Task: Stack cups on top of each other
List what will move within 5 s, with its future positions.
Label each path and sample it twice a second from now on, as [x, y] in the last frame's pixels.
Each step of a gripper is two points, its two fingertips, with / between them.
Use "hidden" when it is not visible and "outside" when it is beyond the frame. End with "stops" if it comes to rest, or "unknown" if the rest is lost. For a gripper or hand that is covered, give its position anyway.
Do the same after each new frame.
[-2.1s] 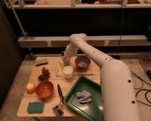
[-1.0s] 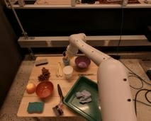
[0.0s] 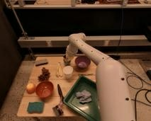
robot's right gripper: [70, 63]/[64, 52] [70, 63]/[64, 52] [71, 64]/[65, 53] [71, 64]/[65, 53] [68, 63]/[63, 53] [67, 61]/[64, 56] [67, 60]/[65, 57] [69, 63]/[63, 53] [69, 62]/[62, 51] [68, 62]/[60, 52] [69, 62]/[62, 52]

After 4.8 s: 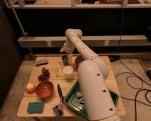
small dark cup: [65, 59] [65, 59] [65, 59] [65, 59] [65, 59] [65, 59] [65, 58] [66, 58] [71, 60] [73, 61] [71, 61]
blue-grey cup: [65, 61] [65, 61] [65, 61] [65, 61] [65, 61] [65, 61] [65, 60] [66, 60] [71, 62] [73, 64] [71, 63]
robot's right gripper: [68, 62]/[61, 52] [69, 62]/[62, 52] [69, 63]/[62, 53] [69, 63]/[63, 53] [69, 63]/[63, 53] [69, 64]/[62, 54] [66, 62]/[63, 58] [66, 58]/[66, 58] [71, 60]/[70, 59] [72, 61]/[72, 60] [70, 60]/[69, 59]

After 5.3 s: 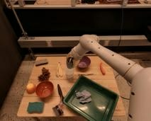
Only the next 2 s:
small dark cup: [70, 60] [68, 64] [68, 65] stops
blue-grey cup: [70, 63] [68, 66] [68, 67] [69, 68] [69, 68]
robot's right gripper: [69, 61]/[68, 60] [66, 64]/[66, 63] [66, 65]/[66, 64] [67, 65]/[67, 64] [70, 69]/[64, 62]

